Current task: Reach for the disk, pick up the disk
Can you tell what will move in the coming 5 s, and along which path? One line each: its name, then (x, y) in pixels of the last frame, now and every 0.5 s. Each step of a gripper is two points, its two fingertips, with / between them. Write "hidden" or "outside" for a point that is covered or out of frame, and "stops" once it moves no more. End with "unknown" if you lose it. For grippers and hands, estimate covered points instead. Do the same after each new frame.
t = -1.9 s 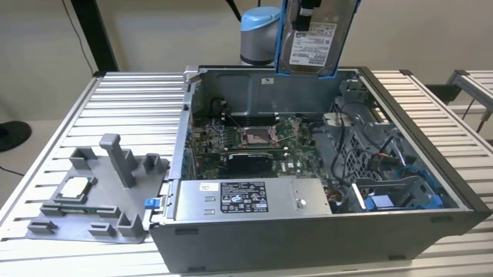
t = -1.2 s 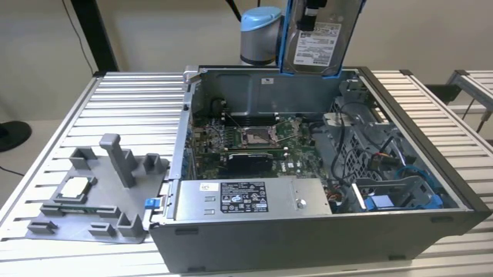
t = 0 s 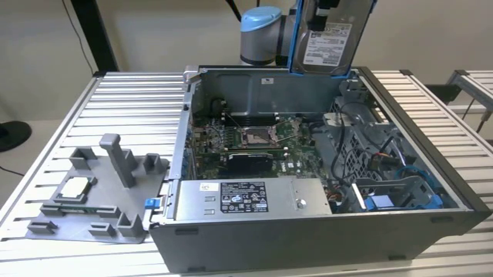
hard disk in blue caddy: (330, 28) (336, 28) (341, 28) (346, 28) (350, 29) (354, 29) (357, 29) (357, 29) (357, 29) stops
gripper: (327, 26)/(327, 26) (332, 26)/(332, 26) (337, 26)/(337, 26) (342, 26)/(342, 26) (346, 26)/(346, 26) (350, 26)/(350, 26) (352, 26)/(352, 26) (352, 26)/(352, 26) (353, 26)/(353, 26) stops

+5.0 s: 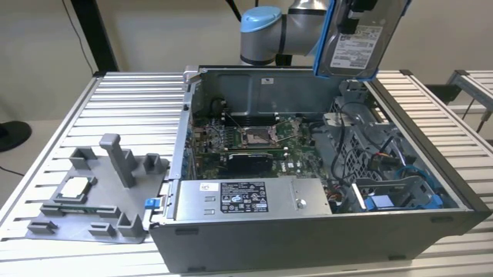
hard disk in blue caddy: (360, 32) (363, 34) (365, 36) (367, 38) (370, 41) (373, 44) (376, 46) (380, 49) (384, 53) (389, 57) (393, 62)
gripper: (355, 28)/(355, 28) (356, 30)/(356, 30) (358, 32)/(358, 32) (361, 35)/(361, 35) (363, 38)/(363, 38) (366, 41)/(366, 41) (369, 45)/(369, 45) (372, 48)/(372, 48) (375, 53)/(375, 53) (379, 58)/(379, 58) (384, 63)/(384, 63)

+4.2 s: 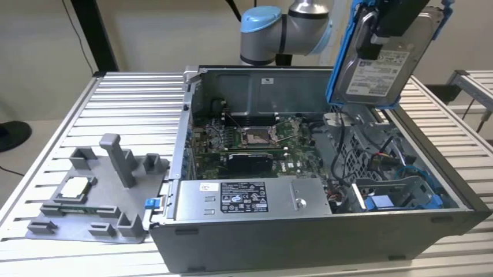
hard disk in blue caddy: (386, 55) (391, 59) (395, 64) (400, 68) (404, 73) (412, 80) (419, 87) (425, 91) (430, 96) (435, 100) (441, 105)
gripper: (377, 55)/(377, 55) (381, 60)/(381, 60) (386, 65)/(386, 65) (391, 71)/(391, 71) (397, 78)/(397, 78) (404, 87)/(404, 87) (410, 94)/(410, 94) (416, 101)/(416, 101) (421, 107)/(421, 107) (424, 111)/(424, 111) (431, 112)/(431, 112)

